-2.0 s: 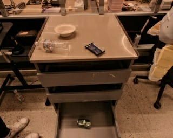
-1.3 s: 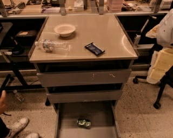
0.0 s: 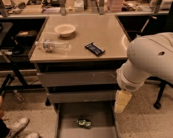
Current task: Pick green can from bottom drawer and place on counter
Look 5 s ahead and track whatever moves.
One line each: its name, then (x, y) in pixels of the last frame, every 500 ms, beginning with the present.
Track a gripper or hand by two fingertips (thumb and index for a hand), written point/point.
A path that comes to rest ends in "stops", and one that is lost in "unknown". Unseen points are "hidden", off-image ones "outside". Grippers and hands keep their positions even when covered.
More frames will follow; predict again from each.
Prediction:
robot gripper: (118, 112)/(116, 71) (106, 117)/(107, 80) (96, 120)/(99, 88) (90, 121)/(94, 94) (88, 122)/(92, 96) (86, 125)/(90, 103) (86, 126)/(89, 105) (89, 126)/(93, 104) (92, 127)/(97, 105) (92, 129)/(96, 108) (92, 132)/(95, 112)
human hand: (0, 101)/(1, 96) (6, 100)/(15, 94) outside outside (3, 99)/(12, 93) outside (1, 105)/(11, 98) (4, 106)/(15, 98) outside outside outside

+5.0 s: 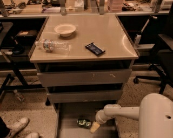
robot gripper: (92, 132)/(95, 112) (91, 132)/(94, 112) (89, 133)/(91, 112) (87, 133)/(89, 112) (86, 136)/(88, 114) (86, 136)/(87, 114) (85, 135)/(87, 114) (84, 135)/(86, 114) (84, 134)/(85, 116) (84, 131)/(85, 120) (84, 130)/(85, 120)
human hand: outside outside outside (0, 97)/(1, 94) (0, 97)/(1, 93) (0, 96)/(2, 91) (0, 94)/(1, 90) (0, 97)/(4, 92) (0, 99)/(4, 96) (0, 101)/(2, 97) outside

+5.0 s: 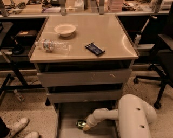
green can: (83, 125) (84, 123) (87, 121) (92, 120) (92, 119) (95, 115) (100, 109) (100, 105) (101, 103) (105, 95) (110, 86)
robot gripper: (84, 130)/(85, 120) (85, 129)/(86, 119) (88, 128)/(90, 117) (92, 127)/(95, 115) (92, 126)/(95, 115) (95, 122)/(98, 111) (99, 117)/(104, 105) (100, 113)/(104, 101) (101, 111)/(105, 99) (104, 103)/(109, 90) (109, 95)/(114, 81)

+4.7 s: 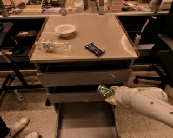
green can: (106, 92) (112, 84) (118, 75) (124, 65) (129, 53) (128, 43) (123, 37) (118, 38) (114, 41) (112, 41) (113, 41)
robot gripper: (105, 100)/(110, 87) (111, 92)/(116, 79) (116, 84)/(122, 70) (122, 75)/(129, 59) (127, 63)/(134, 46) (127, 52)/(134, 36) (122, 47)/(129, 32) (118, 48)/(124, 32) (114, 49)/(120, 34) (112, 49)/(118, 35) (112, 49)/(118, 35)

